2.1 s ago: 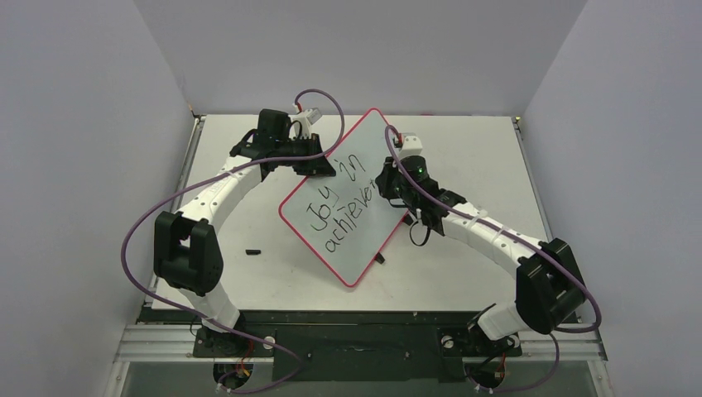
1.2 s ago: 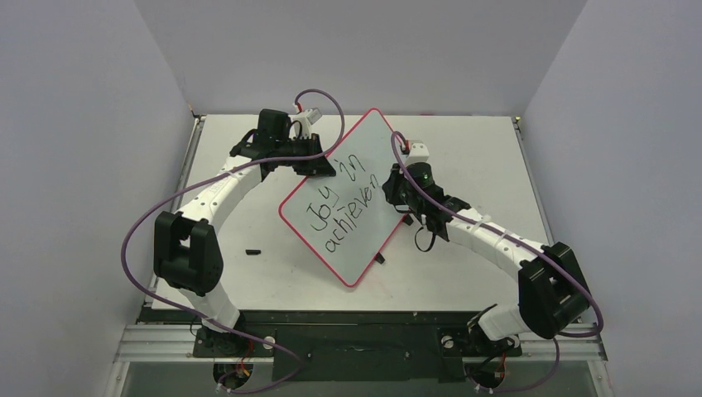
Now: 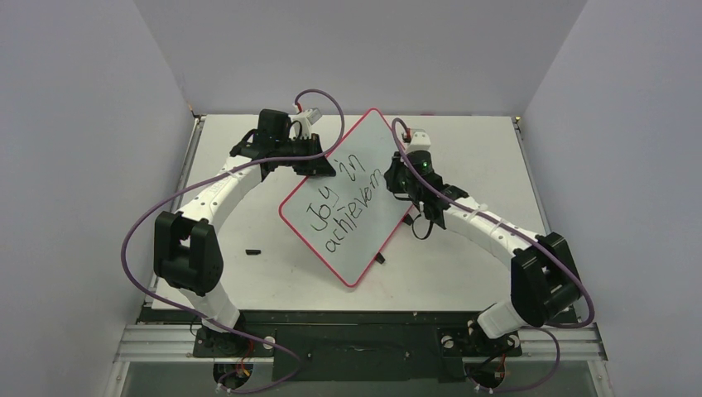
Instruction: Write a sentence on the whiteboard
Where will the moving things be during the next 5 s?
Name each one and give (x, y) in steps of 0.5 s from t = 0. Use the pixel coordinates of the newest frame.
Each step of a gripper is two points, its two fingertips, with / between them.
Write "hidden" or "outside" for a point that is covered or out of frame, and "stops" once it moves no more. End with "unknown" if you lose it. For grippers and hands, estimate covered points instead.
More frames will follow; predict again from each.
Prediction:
white marker pen: (389, 177) (394, 185) (401, 171) (398, 169) (395, 167) (398, 165) (396, 164) (392, 166) (397, 174) (402, 172) (401, 162)
robot's right gripper: (385, 176)/(389, 176) (390, 185)/(394, 185) (398, 170)/(401, 170) (393, 166)/(397, 167) (390, 168)/(393, 168) (394, 165)/(398, 166) (392, 163)/(396, 163) (387, 165)/(390, 166) (393, 176)/(396, 176) (398, 173)/(402, 174) (399, 160)/(402, 161)

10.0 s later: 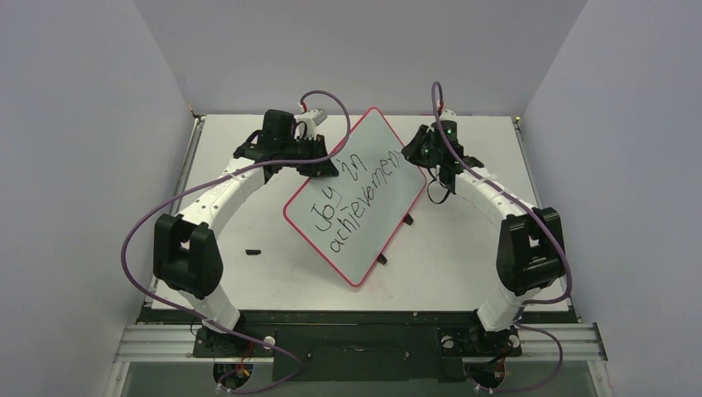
white marker pen: (406, 151) (409, 146) (410, 144) (409, 140) (405, 143) (404, 146) (408, 155) (413, 159) (417, 153) (427, 155) (427, 167)
robot's right gripper: (403, 151)/(406, 152) (405, 146)/(408, 147) (408, 142)/(411, 143) (405, 141)/(408, 142) (400, 144)/(403, 145) (400, 146)/(403, 147) (405, 156)/(407, 158) (409, 159)/(412, 160) (415, 154)/(418, 156) (425, 152)/(428, 153) (426, 165)/(430, 166)

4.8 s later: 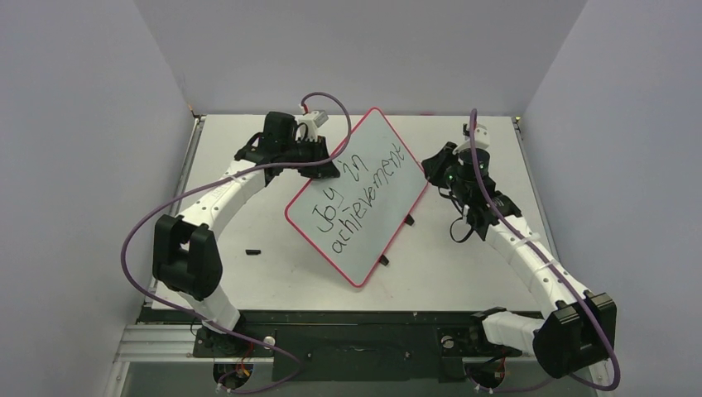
white marker pen: (427, 165) (428, 171) (428, 172) (428, 172) (428, 172) (426, 175) (423, 177) (420, 178) stops
robot's left gripper: (337, 174)/(340, 175) (335, 175)/(339, 176) (330, 175)/(337, 177) (326, 178)/(336, 182) (317, 169)/(331, 173) (252, 161)/(275, 156) (214, 210)/(232, 193) (232, 255)/(242, 239) (243, 263)/(249, 248) (248, 259)/(251, 249) (251, 249)/(252, 247)
robot's right gripper: (425, 162)/(428, 163) (427, 170)/(430, 171) (426, 171)/(430, 172) (426, 172)/(430, 172) (426, 172)/(430, 173) (423, 174)/(427, 174) (416, 176)/(420, 177) stops

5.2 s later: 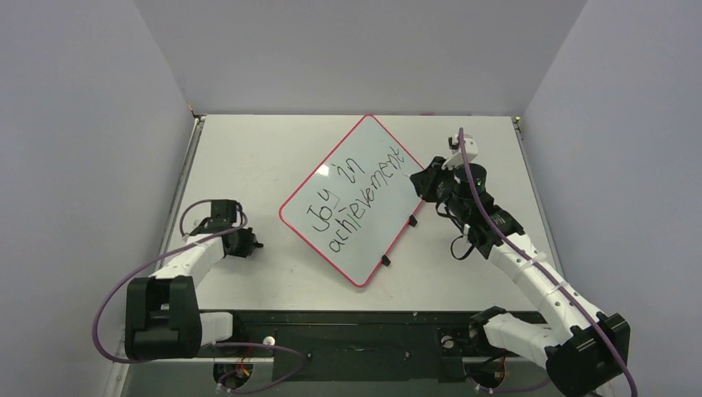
white marker pen: (415, 179) (372, 186) (330, 200) (306, 203) (296, 197) (288, 195) stops
black marker cap: (257, 245) (248, 220) (250, 200) (261, 191) stops
robot's left gripper: (253, 245)/(254, 243) (243, 219)/(244, 217) (245, 198)/(245, 196) (256, 189)/(256, 187) stops
robot's right gripper: (412, 177)/(415, 177) (369, 185)/(372, 183) (327, 200)/(329, 197) (303, 202)/(305, 199) (294, 196)/(296, 192) (284, 195)/(287, 191) stops

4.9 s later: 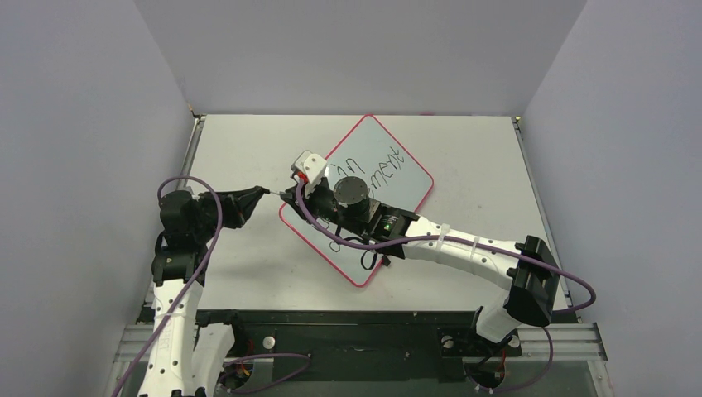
white marker pen: (284, 196) (280, 195) (279, 195) (273, 190) (268, 179) (273, 174) (286, 161) (291, 163) (280, 177) stops
black marker cap: (264, 191) (262, 190) (262, 190) (256, 183) (250, 174) (257, 172) (270, 160) (274, 160) (263, 174) stops
robot's left gripper: (260, 190)/(260, 188) (260, 189)/(260, 187) (260, 190)/(259, 187) (259, 187)/(258, 184) (242, 169)/(241, 167) (266, 165)/(265, 164) (254, 167)/(250, 155) (253, 170)/(249, 157) (259, 172)/(254, 158) (261, 174)/(257, 161) (266, 176)/(263, 165)
robot's right gripper: (282, 195)/(285, 192) (277, 195)/(279, 192) (275, 195)/(278, 192) (270, 191)/(272, 188) (251, 171)/(254, 168) (250, 178)/(253, 177) (281, 160)/(284, 159) (289, 161)/(292, 159) (275, 177)/(277, 174) (277, 174)/(280, 171) (273, 179)/(276, 175)

